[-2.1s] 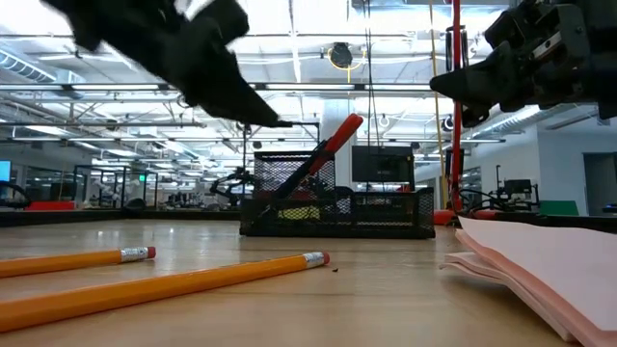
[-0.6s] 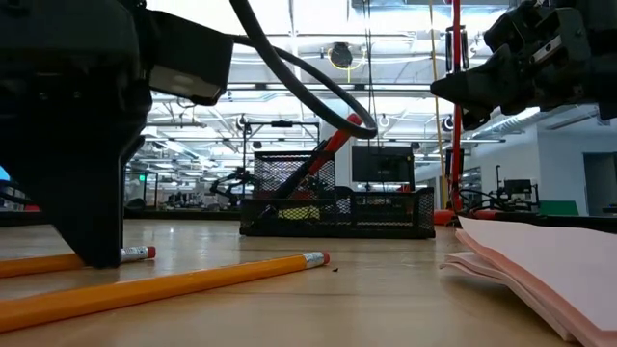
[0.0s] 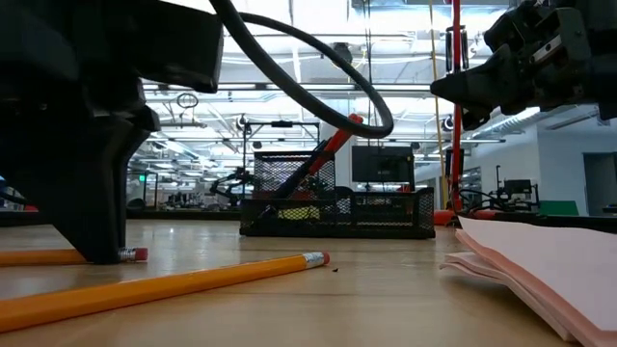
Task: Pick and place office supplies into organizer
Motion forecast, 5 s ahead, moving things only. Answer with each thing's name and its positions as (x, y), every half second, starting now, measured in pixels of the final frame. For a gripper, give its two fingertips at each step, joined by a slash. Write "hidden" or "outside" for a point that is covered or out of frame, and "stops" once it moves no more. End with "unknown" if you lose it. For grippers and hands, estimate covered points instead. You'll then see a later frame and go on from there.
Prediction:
yellow pencil: (69, 256) (77, 254) (83, 254) (84, 254) (83, 255) (83, 255) (83, 255) (85, 255) (93, 255) (130, 208) (252, 46)
robot's left gripper: (112, 298)/(111, 299) (137, 288)/(130, 296) (149, 274)/(143, 280) (143, 276)/(134, 285) (89, 257)/(57, 274) (70, 261)/(37, 276) (93, 289)/(68, 307) (98, 295)/(80, 310) (117, 291)/(112, 296) (221, 203)/(221, 205) (311, 13)/(313, 12)

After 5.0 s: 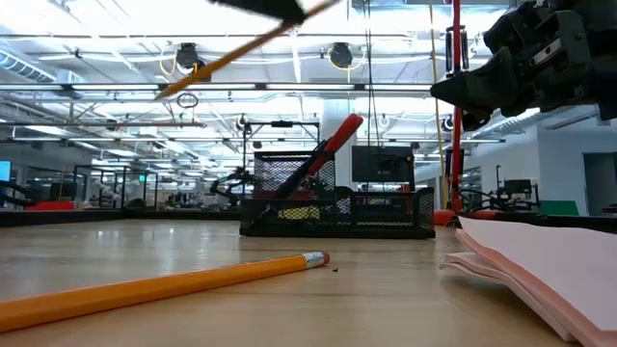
yellow pencil: (249, 46) (303, 37) (305, 75) (302, 115) (303, 143) (302, 155) (300, 163) stops
yellow pencil: (154, 288) (154, 288) (154, 288) (154, 288) (154, 288) (154, 288) (154, 288) (154, 288) (152, 287) (134, 282) (116, 276)
robot's left gripper: (306, 23)/(307, 23) outside (347, 71)/(347, 70) (328, 102)/(328, 101) (324, 121)/(324, 120) (322, 129)/(323, 128) (322, 121)/(323, 116) (312, 95)/(309, 92) (288, 90)/(287, 89) (307, 310)/(307, 310) outside

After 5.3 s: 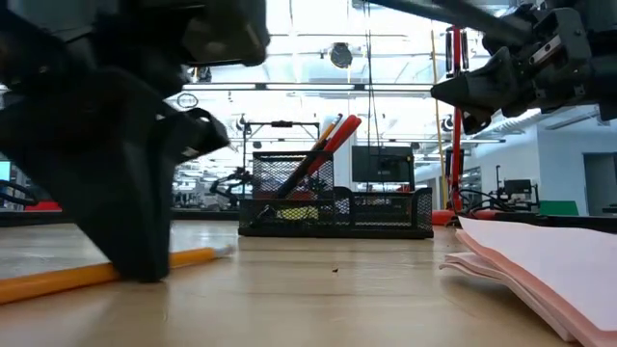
yellow pencil: (104, 273) (83, 265) (62, 257) (41, 249) stops
robot's left gripper: (113, 326)/(109, 328) (108, 286)/(107, 287) outside outside outside outside (79, 59)/(80, 58) (17, 161)/(18, 161) (42, 188)/(60, 191) (25, 250)/(54, 263) (21, 283)/(44, 296)
robot's right gripper: (431, 92)/(431, 92) (431, 93)/(431, 93) (431, 93)/(431, 93) (431, 93)/(431, 93) (431, 93)/(431, 93) (437, 121)/(437, 121) stops

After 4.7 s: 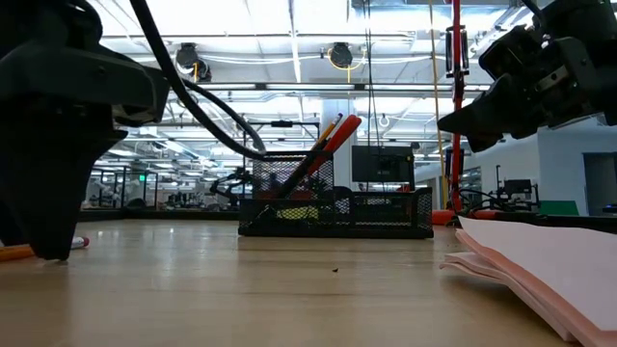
yellow pencil: (40, 249) (40, 249) (68, 243) (159, 220) (345, 170) (531, 120) hidden hidden hidden hidden hidden
robot's left gripper: (15, 280)/(43, 294) (25, 284)/(38, 293) (65, 274)/(67, 276) (202, 177)/(203, 177) (294, 45)/(296, 44) (348, 17)/(349, 16) (338, 56)/(339, 56) (326, 72)/(327, 71) (257, 130)/(256, 129) (253, 138)/(253, 138) (254, 138)/(252, 138)
robot's right gripper: (438, 124)/(438, 124) (438, 124)/(438, 125) (438, 124)/(438, 124) (438, 124)/(438, 125) (438, 124)/(438, 125) (438, 125)/(438, 125) (439, 128)/(438, 128) (441, 134)/(440, 134) (440, 155)/(440, 155) (453, 154)/(453, 154) (564, 164)/(563, 164)

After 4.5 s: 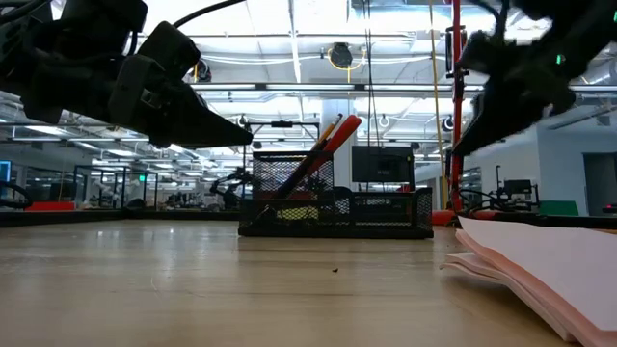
yellow pencil: hidden hidden hidden hidden hidden hidden hidden hidden (515, 173) (457, 122) (399, 71)
robot's left gripper: (253, 138)/(253, 138) (254, 138)/(252, 138) (254, 137)/(253, 136) (253, 136)/(251, 135) (250, 134)/(248, 133) (250, 134)/(249, 133) (250, 134)/(249, 133) (253, 129)/(252, 128) (267, 65)/(264, 61) (291, 17)/(288, 10) (327, 26)/(326, 0)
robot's right gripper: (453, 154)/(453, 154) (564, 164)/(563, 164) (606, 207)/(608, 198) (609, 216)/(612, 208) outside outside (552, 222)/(552, 223) (514, 205)/(514, 206) (456, 135)/(455, 137) outside outside

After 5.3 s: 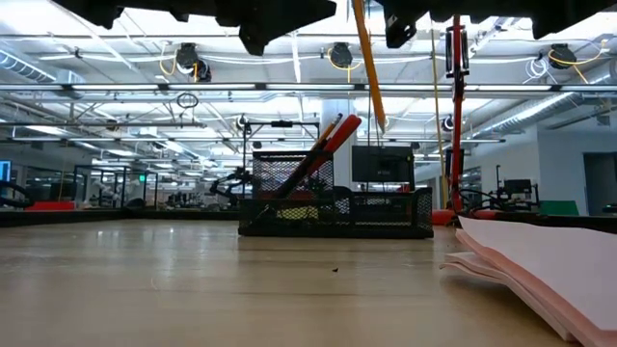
yellow pencil: (364, 40) (360, 48) (356, 51) (354, 50) (350, 49) (347, 49) (345, 55) (323, 63) (300, 86) (293, 124) (297, 152)
robot's left gripper: (336, 6)/outside outside outside outside outside outside outside outside (303, 4)/(304, 3) (311, 76)/(312, 76) (319, 119)/(320, 119)
robot's right gripper: outside outside outside outside outside outside outside/(342, 2) outside/(341, 19) (365, 19)/(353, 35) (367, 23)/(354, 39) (366, 24)/(354, 39)

